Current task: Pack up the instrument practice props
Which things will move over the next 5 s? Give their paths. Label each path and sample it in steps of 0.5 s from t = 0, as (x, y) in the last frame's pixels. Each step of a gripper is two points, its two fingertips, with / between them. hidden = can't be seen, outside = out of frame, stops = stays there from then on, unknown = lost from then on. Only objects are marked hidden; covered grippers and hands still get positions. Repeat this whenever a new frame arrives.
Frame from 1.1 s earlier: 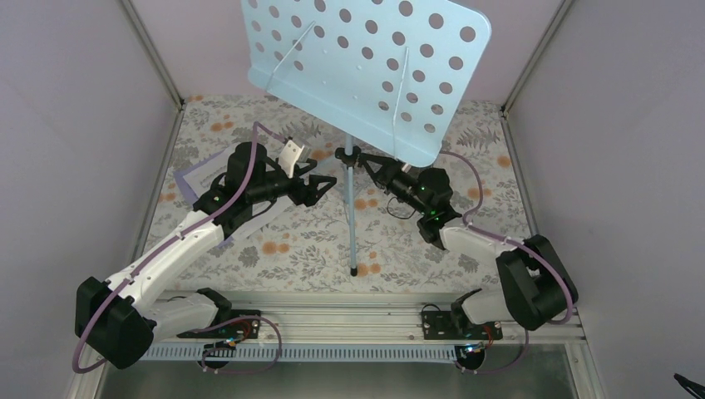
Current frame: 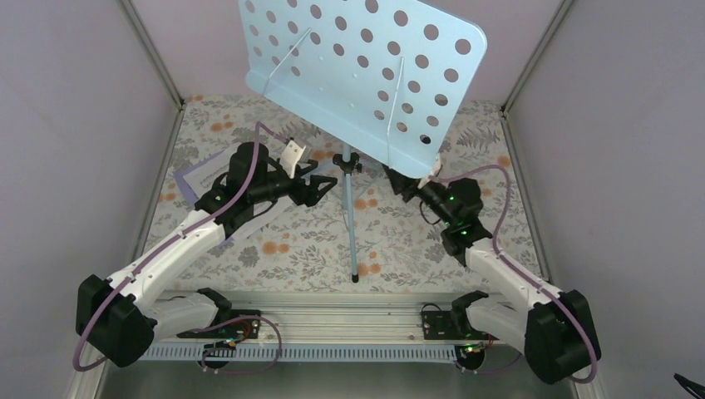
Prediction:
light blue music stand: (360, 96) (360, 96) (362, 96) (363, 97) (365, 99) (376, 107) (385, 116) (387, 119) (384, 117) (376, 110) (346, 113)
robot's left gripper: (318, 164)/(336, 181) (316, 163)/(336, 179) (324, 170)/(340, 183) (345, 193)/(359, 200) (360, 197)/(363, 199) (367, 194)/(370, 197) (348, 191)/(364, 204) (348, 179)/(374, 203) (360, 171)/(382, 186) (364, 178)/(380, 187) (332, 206)/(348, 211)
robot's right gripper: (383, 163)/(402, 148) (367, 133)/(370, 112) (343, 134)/(338, 114) (340, 121)/(339, 116) (344, 125)/(343, 119) (352, 139)/(353, 133) (358, 149)/(360, 142) (358, 150)/(360, 143) (359, 148)/(361, 142) (357, 144)/(359, 140) (371, 138)/(382, 135)

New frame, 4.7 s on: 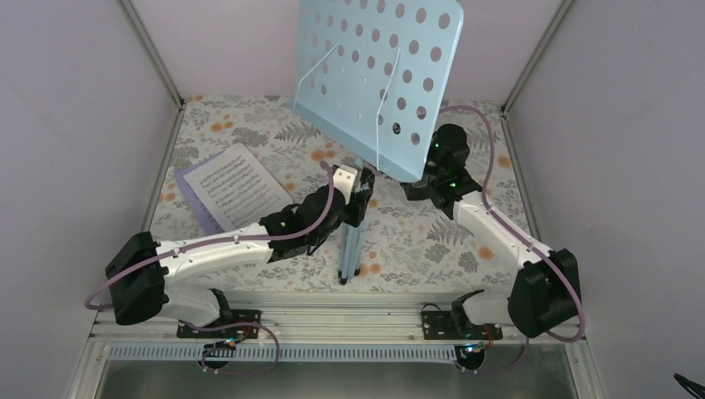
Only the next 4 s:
light blue music stand: (373, 106) (332, 117) (313, 131) (322, 142) (331, 152) (337, 159) stops
robot's left gripper: (355, 184)/(372, 190) (322, 202)/(339, 204) (313, 200)/(329, 198) (318, 211)/(334, 210) (324, 207)/(339, 207) (323, 189)/(345, 190) (295, 130)/(329, 129) (163, 171)/(195, 153) (186, 179)/(222, 170)
robot's right gripper: (354, 143)/(355, 140) (378, 143)/(394, 141) (407, 145)/(434, 148) (431, 145)/(461, 146) (435, 151)/(469, 151) (437, 154)/(472, 154) (451, 136)/(487, 144) (487, 180)/(519, 196) (461, 178)/(493, 185)

